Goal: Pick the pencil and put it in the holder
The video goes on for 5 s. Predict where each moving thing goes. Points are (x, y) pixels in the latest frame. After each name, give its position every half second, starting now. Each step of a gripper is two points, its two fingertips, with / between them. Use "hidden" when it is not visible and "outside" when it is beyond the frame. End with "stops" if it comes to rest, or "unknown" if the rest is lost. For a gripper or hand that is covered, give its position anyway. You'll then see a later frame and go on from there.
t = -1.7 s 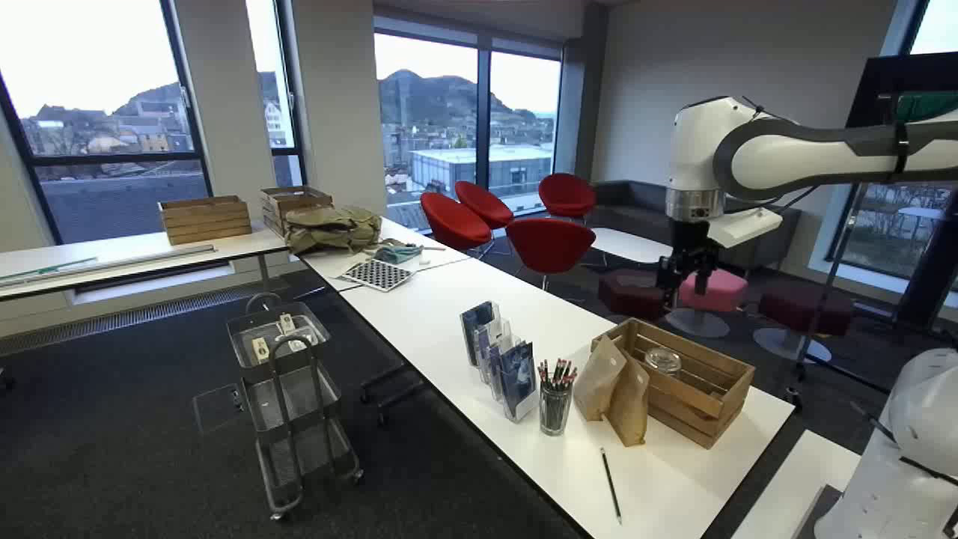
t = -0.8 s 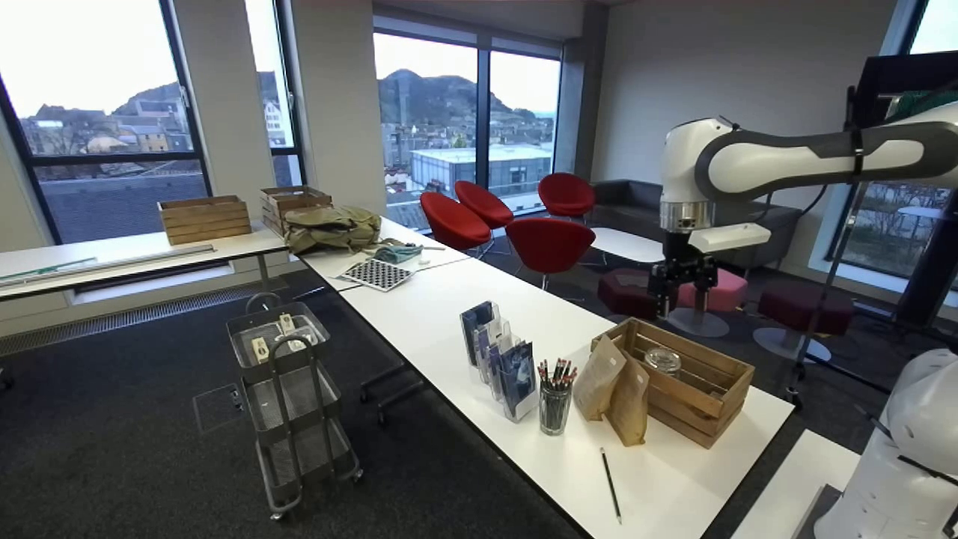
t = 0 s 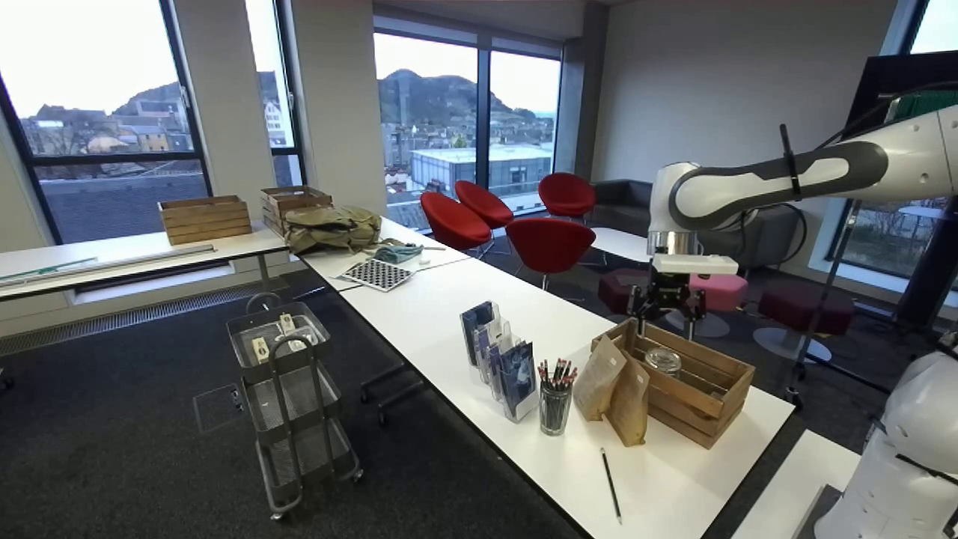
gripper: (685, 339)/(642, 337) (682, 348)/(641, 347) (664, 394)/(624, 396) (662, 427)/(621, 431) (658, 427)/(617, 431) (658, 435)/(618, 439) (642, 455)/(603, 458) (629, 458)/(591, 460) (615, 453)/(577, 451) (630, 461)/(592, 460) (635, 460)/(595, 458)

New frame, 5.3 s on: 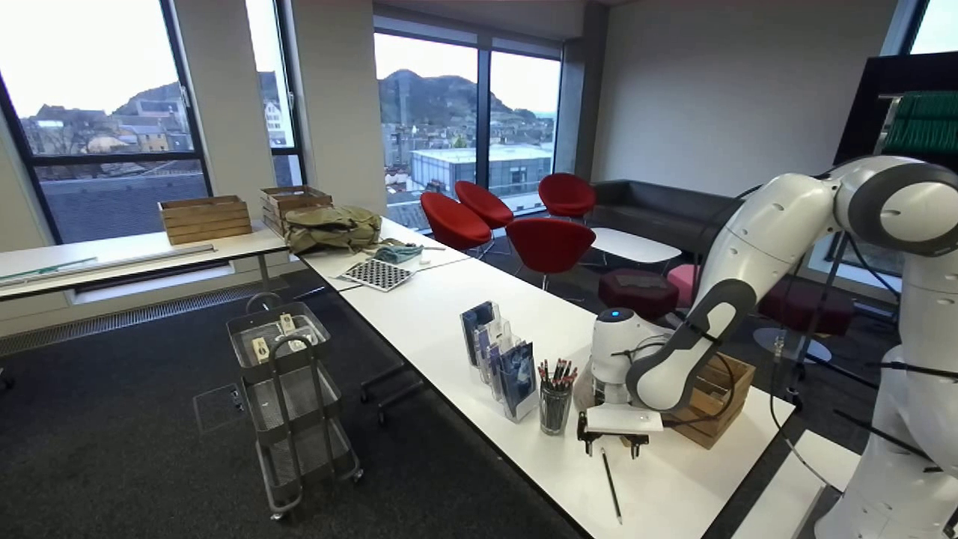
gripper: (630, 455)/(590, 453) (625, 450)/(586, 446) (633, 457)/(595, 455) (631, 463)/(592, 461) (628, 464)/(589, 461) (622, 466)/(592, 464) (609, 469)/(603, 468) (605, 468)/(605, 468) (607, 468)/(604, 468) stops

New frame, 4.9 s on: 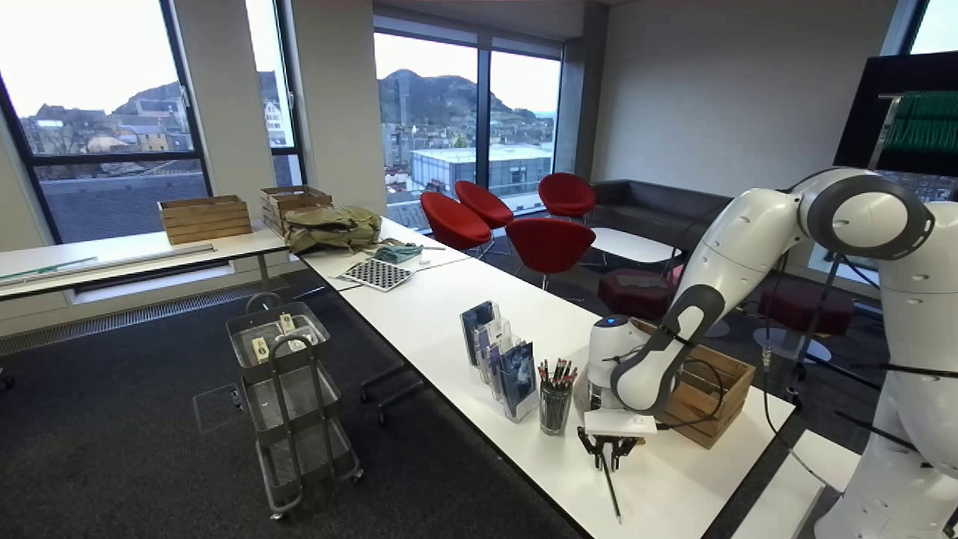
green pencil: (611, 485) (611, 485) (611, 485) (609, 484) (609, 484) (609, 477) (614, 461) (620, 436) (615, 400) hidden hidden
gripper: (611, 468)/(599, 468) (623, 466)/(589, 464) (624, 469)/(592, 468) (608, 468)/(600, 467) (606, 468)/(603, 467) (606, 463)/(603, 463) (610, 448)/(607, 448) (614, 417)/(611, 417) (611, 370)/(609, 370) (617, 342)/(614, 341) (627, 318)/(624, 317)

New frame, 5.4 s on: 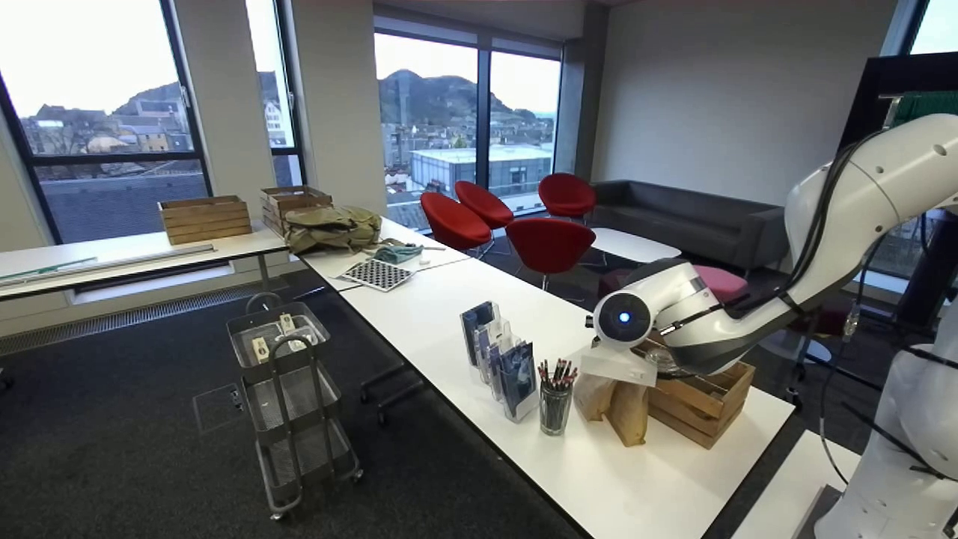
green pencil: hidden hidden hidden hidden hidden (581, 319) (579, 323) (576, 328) (570, 335) (523, 390) hidden
gripper: (614, 327)/(611, 326) (603, 325)/(600, 324) (598, 319)/(595, 319) (588, 316)/(586, 316) (584, 314)/(581, 313) (581, 310)/(578, 310) (577, 316)/(574, 315) (576, 321)/(574, 321) (575, 322)/(572, 322) (520, 364)/(517, 364) (501, 385)/(498, 385)

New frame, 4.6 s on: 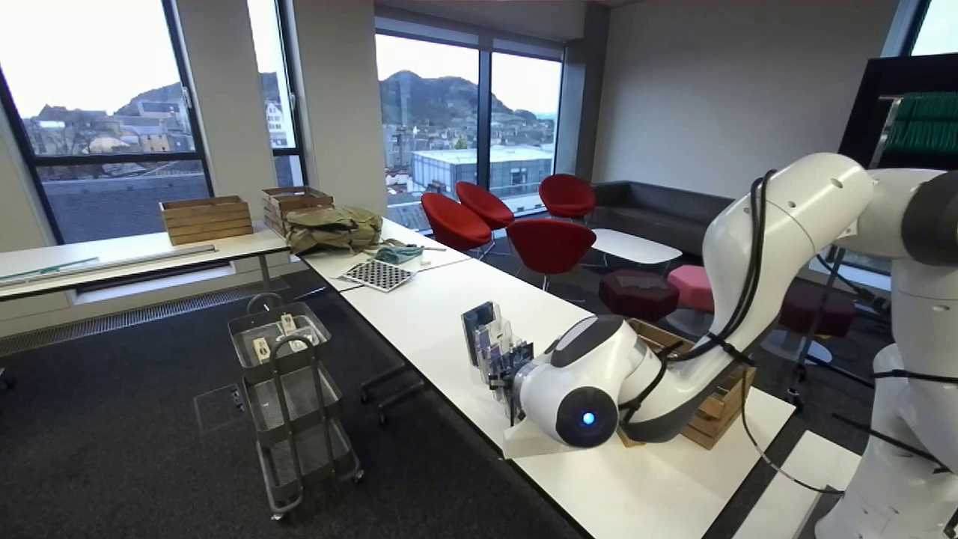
green pencil: (513, 401) hidden (545, 434) (585, 434) (636, 427) (634, 403) (617, 409) (609, 405) hidden hidden hidden
gripper: (512, 370)/(509, 370) (508, 387)/(505, 388) (534, 402)/(531, 403) (570, 415)/(567, 416) (614, 404)/(612, 405) (616, 376)/(613, 378) (604, 373)/(601, 373) (601, 368)/(598, 368) (607, 369)/(604, 369) (605, 371)/(602, 371) (592, 316)/(588, 315)

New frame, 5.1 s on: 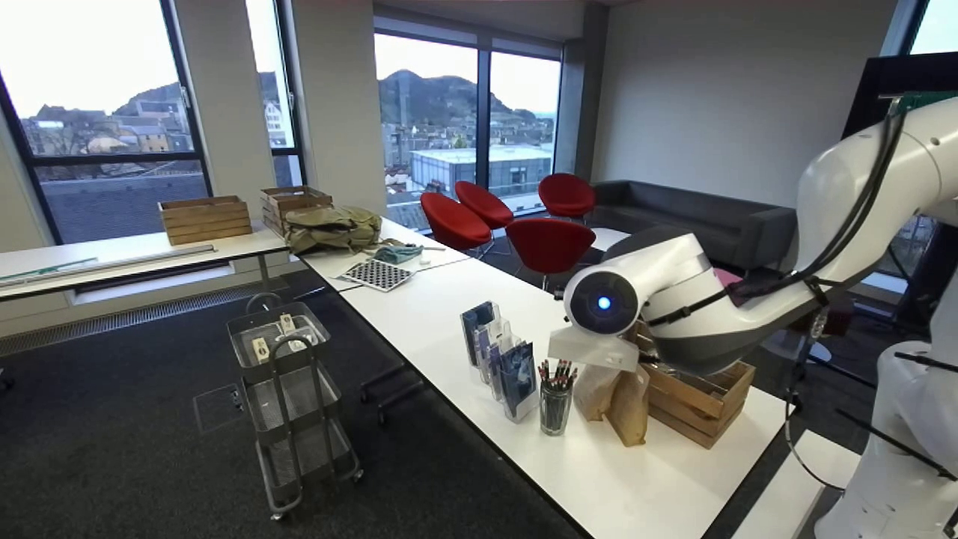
green pencil: hidden hidden hidden hidden hidden hidden hidden (551, 373) (551, 382) (551, 385) (552, 395)
gripper: (586, 294)/(583, 293) (577, 270)/(575, 269) (568, 286)/(565, 286) (563, 302)/(561, 302) (563, 316)/(561, 316) (557, 329)/(555, 328) (554, 329)/(552, 329) (563, 310)/(560, 309) stops

